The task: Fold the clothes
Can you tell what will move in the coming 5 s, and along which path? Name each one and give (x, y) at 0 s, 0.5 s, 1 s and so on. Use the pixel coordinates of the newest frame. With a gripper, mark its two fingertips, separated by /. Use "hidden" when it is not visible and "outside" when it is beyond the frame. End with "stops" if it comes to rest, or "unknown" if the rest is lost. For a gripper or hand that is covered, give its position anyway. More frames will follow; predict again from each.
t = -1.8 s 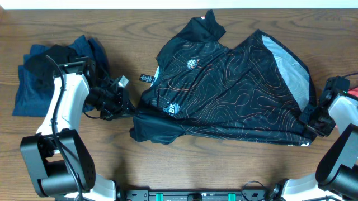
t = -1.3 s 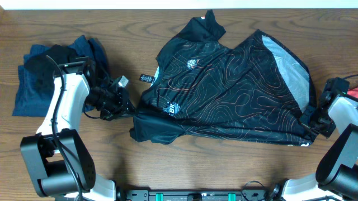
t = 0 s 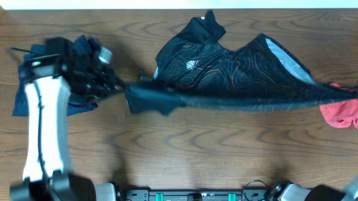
black patterned jersey: (229, 77) (227, 86) (224, 96) (219, 53) (224, 32) (237, 67) (235, 91) stops
robot's left gripper: (127, 87)/(128, 87) (90, 46)/(91, 46) (76, 33)/(76, 33) outside outside (154, 86)/(154, 86) (148, 111)/(148, 111) stops
robot's right gripper: outside outside outside (357, 14)/(357, 14) outside (343, 104)/(343, 104) (328, 129)/(330, 130) (328, 136)/(334, 141) (315, 132)/(329, 143) (310, 131)/(323, 142) (313, 126)/(324, 136)

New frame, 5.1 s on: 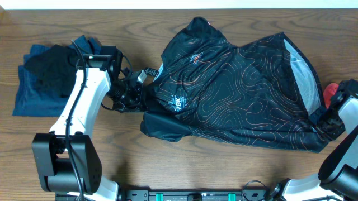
black patterned jersey: (235, 92) (235, 92) (235, 92) (219, 85) (210, 83) (221, 91) (222, 65) (224, 40) (226, 71) (226, 90) (225, 93)
robot's left gripper: (147, 110)/(148, 110) (147, 110)/(148, 110) (147, 109)/(148, 109) (121, 74)/(121, 74) (88, 47)/(88, 47) (101, 18)/(102, 18) outside (123, 4)/(123, 3) (149, 101)/(150, 101) (139, 130)/(140, 130) (136, 130)/(136, 129)
robot's right gripper: (312, 127)/(323, 136) (313, 135)/(315, 136) (317, 125)/(317, 125) (354, 95)/(354, 95) outside outside outside outside (333, 106)/(333, 106) (327, 140)/(327, 140) (323, 140)/(330, 146)

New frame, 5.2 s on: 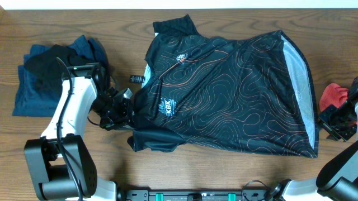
robot's left gripper: (135, 129)/(136, 129) (135, 127)/(136, 127) (135, 117)/(136, 117) (135, 117)/(136, 117) (135, 117)/(136, 117) (135, 117)/(136, 117) (135, 111)/(136, 111) (138, 113)/(140, 111) (121, 124)/(135, 120) (138, 129)/(146, 126) (145, 118)/(145, 118)
robot's right gripper: (320, 130)/(327, 137) (302, 129)/(313, 139) (300, 126)/(310, 137) (301, 126)/(310, 135) (302, 132)/(303, 133) (300, 138)/(300, 138) (300, 139)/(301, 139) (300, 139)/(301, 140) (300, 138)/(302, 140) (300, 138)/(302, 140) (300, 142)/(300, 142)

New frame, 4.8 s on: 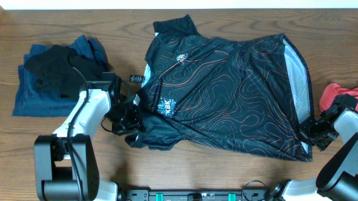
black patterned jersey: (224, 95) (224, 94) (226, 94) (226, 95) (226, 95) (227, 93) (232, 85) (238, 82) (242, 83) stops
robot's left gripper: (144, 132)/(144, 132) (144, 109)/(144, 109) (144, 109)/(144, 109) (144, 109)/(144, 109) (144, 109)/(144, 109) (144, 109)/(144, 109) (124, 90)/(125, 90) (98, 47)/(98, 47) (128, 69)/(128, 69) (171, 101)/(178, 100) (182, 112)/(190, 113)
robot's right gripper: (301, 139)/(301, 139) (302, 142)/(302, 142) (304, 141)/(307, 143) (302, 139)/(307, 144) (299, 144)/(301, 147) (296, 146)/(296, 146) (329, 109)/(329, 109) outside outside stops

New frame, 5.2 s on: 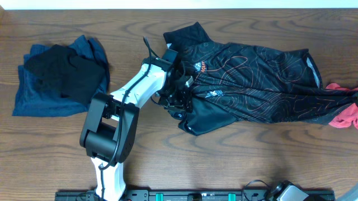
robot's left gripper: (182, 111)/(192, 112) (188, 109)/(197, 110) (188, 112)/(195, 113) (191, 111)/(191, 111) (179, 86)/(180, 86) (139, 71)/(140, 71) (140, 93)/(149, 93) (164, 124)/(175, 123) (172, 133)/(186, 133) (173, 134)/(187, 133) (178, 136)/(191, 135)

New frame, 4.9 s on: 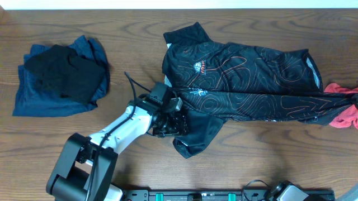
black patterned jersey: (239, 87) (239, 87) (239, 87) (239, 88) (241, 87) (241, 84) (215, 92) (213, 109) (222, 82) (200, 17) (216, 39)
robot's left gripper: (176, 134)/(190, 133) (177, 137)/(191, 137) (177, 137)/(189, 135) (186, 139)/(186, 139) (179, 123)/(180, 123) (148, 76)/(149, 76) (104, 70)/(104, 70) (107, 31)/(108, 31) (132, 9)/(133, 9) outside (126, 61)/(127, 61)
robot's right gripper: (357, 99)/(357, 99) (357, 99)/(357, 99) (357, 99)/(357, 99) (357, 99)/(357, 99) (357, 99)/(357, 99) (356, 97)/(356, 97) outside outside (353, 15)/(353, 15) outside (357, 67)/(357, 67)

